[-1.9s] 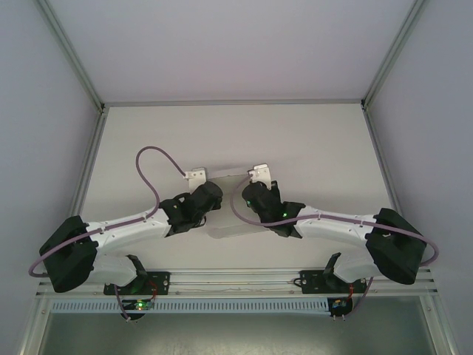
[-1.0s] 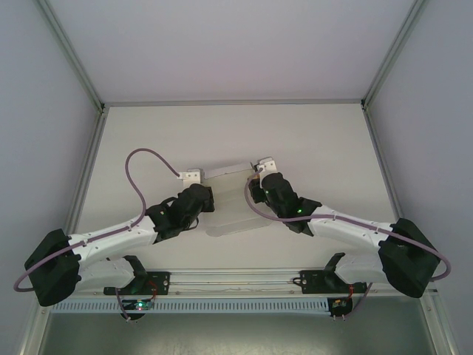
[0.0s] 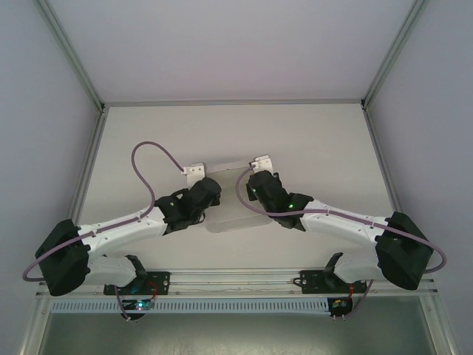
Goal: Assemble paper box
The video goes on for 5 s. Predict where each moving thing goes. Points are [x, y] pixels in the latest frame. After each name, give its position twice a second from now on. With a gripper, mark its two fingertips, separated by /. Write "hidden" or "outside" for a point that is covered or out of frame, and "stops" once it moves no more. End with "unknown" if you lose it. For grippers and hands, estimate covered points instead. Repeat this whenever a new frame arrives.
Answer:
white paper box: [234, 196] [234, 198] [230, 200] [225, 201] [223, 207] [225, 211] [228, 208] [235, 206] [235, 206] [235, 206] [230, 204]
robot's left gripper: [207, 183]/[208, 183] [209, 187]/[210, 186] [212, 185]/[213, 185] [202, 183]/[203, 183] [202, 189]/[203, 189] [219, 186]/[220, 187] [228, 185]/[228, 185] [235, 180]/[235, 189] [240, 157]/[248, 184] [196, 149]/[226, 162] [164, 192]/[193, 192]
robot's right gripper: [257, 173]/[258, 172] [260, 177]/[261, 176] [258, 178]/[258, 177] [238, 182]/[263, 173] [259, 185]/[285, 176] [288, 197]/[314, 196] [289, 200]/[315, 198] [290, 199]/[316, 198] [284, 200]/[310, 196] [246, 196]/[267, 181] [224, 188]/[237, 171]

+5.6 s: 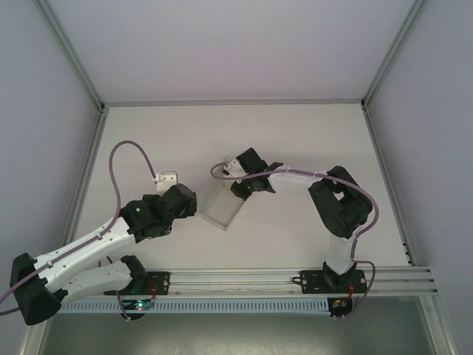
white paper box: [224, 200] [235, 195] [243, 193] [244, 193] [244, 193] [244, 193] [244, 191] [244, 188] [244, 185] stops
robot's left gripper: [159, 196]/[189, 195] [156, 199]/[185, 196] [170, 196]/[199, 196] [182, 192]/[209, 196] [201, 165]/[224, 177] [217, 161]/[232, 179] [221, 172]/[226, 180] [223, 176]/[224, 177] [224, 168]/[225, 168] [227, 166]/[227, 166] [225, 170]/[226, 170]
robot's right gripper: [233, 188]/[235, 186] [257, 192]/[257, 192] [263, 200]/[263, 200] [259, 193]/[269, 193] [264, 177]/[289, 168] [264, 180]/[278, 170] [266, 180]/[275, 174] [270, 177]/[271, 176] [268, 172]/[268, 172] stops

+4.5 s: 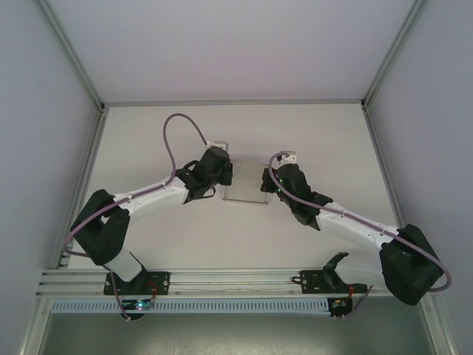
white paper box: [247, 182] [246, 185] [248, 192] [256, 195] [258, 197] [259, 197] [261, 196] [259, 197] stops
robot's left gripper: [227, 166]/[227, 166] [226, 171]/[226, 171] [228, 179]/[229, 179] [229, 195]/[237, 197] [221, 198]/[245, 208] [217, 199]/[242, 209] [210, 174]/[238, 175] [228, 153]/[254, 155] [234, 168]/[256, 170] [234, 183]/[253, 185] [235, 191]/[250, 192]
robot's right gripper: [265, 169]/[265, 169] [265, 172]/[266, 172] [267, 183]/[269, 182] [276, 199]/[277, 199] [279, 204]/[280, 204] [276, 205]/[281, 205] [273, 206]/[287, 204] [266, 210]/[288, 203] [273, 184]/[298, 186] [275, 199]/[297, 203] [275, 204]/[291, 206]

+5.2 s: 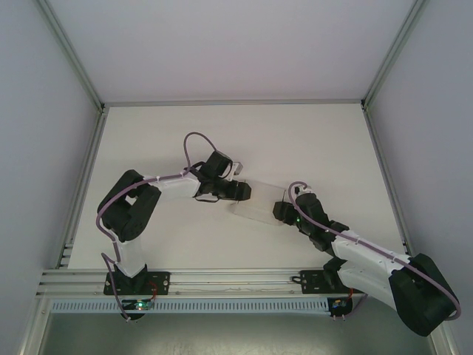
white paper box: [259, 202] [259, 203] [258, 204] [255, 203] [253, 202] [251, 202] stops
robot's left gripper: [238, 193]/[250, 193] [239, 196]/[246, 196] [239, 196]/[241, 196] [235, 197]/[237, 196] [233, 198]/[233, 198] [232, 198]/[232, 198] [225, 192]/[237, 190] [234, 190]/[251, 215] [239, 201]/[247, 228] [239, 197]/[245, 217] [242, 203]/[245, 214]
robot's right gripper: [276, 204]/[288, 206] [279, 204]/[284, 205] [275, 201]/[289, 203] [270, 199]/[290, 202] [265, 198]/[283, 203] [261, 196]/[271, 200] [262, 194]/[267, 197] [264, 193]/[269, 197] [260, 197]/[263, 204] [262, 199]/[266, 206] [261, 197]/[266, 207]

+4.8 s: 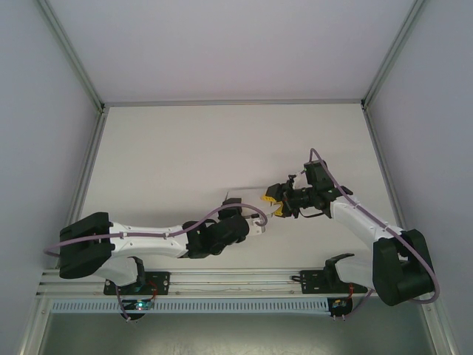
white paper box: [249, 203] [250, 206] [238, 220] [236, 220] [234, 220] [234, 220] [234, 220] [235, 218] [236, 216] [239, 214] [240, 212]
robot's left gripper: [242, 201]/[245, 215] [242, 205]/[245, 216] [230, 218]/[232, 229] [226, 219]/[227, 230] [226, 217]/[228, 229] [226, 217]/[228, 229] [226, 217]/[228, 229] [227, 216]/[229, 228] [230, 212]/[233, 223] [232, 209]/[235, 221] [235, 203]/[240, 219]
robot's right gripper: [262, 198]/[266, 206] [259, 191]/[269, 209] [277, 187]/[290, 190] [257, 207]/[268, 195] [252, 211]/[257, 202] [253, 210]/[255, 206] [254, 211]/[256, 208] [254, 207]/[254, 207] [257, 203]/[257, 203] [260, 204]/[260, 204] [263, 202]/[263, 202]

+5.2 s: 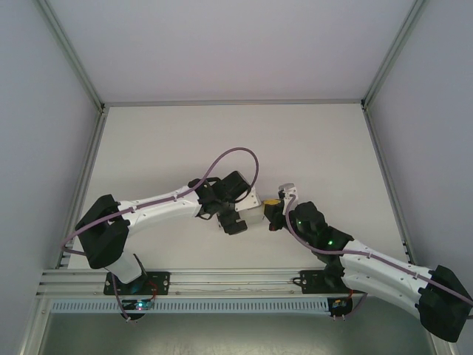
robot's left gripper: [234, 197]/[243, 223] [230, 188]/[244, 213] [201, 197]/[218, 208] [210, 202]/[219, 207] [215, 202]/[215, 202] [216, 199]/[216, 199] [220, 199]/[220, 199] [223, 206]/[223, 207] [225, 207]/[225, 207] [229, 207]/[229, 207] [229, 207]/[229, 207]
robot's right gripper: [264, 203]/[264, 203] [263, 202]/[263, 202] [262, 202]/[262, 202] [262, 202]/[262, 202] [261, 202]/[261, 202] [260, 203]/[260, 203] [263, 204]/[263, 204] [266, 210]/[266, 210] [263, 217]/[270, 213] [265, 218]/[287, 212] [272, 199]/[297, 197]

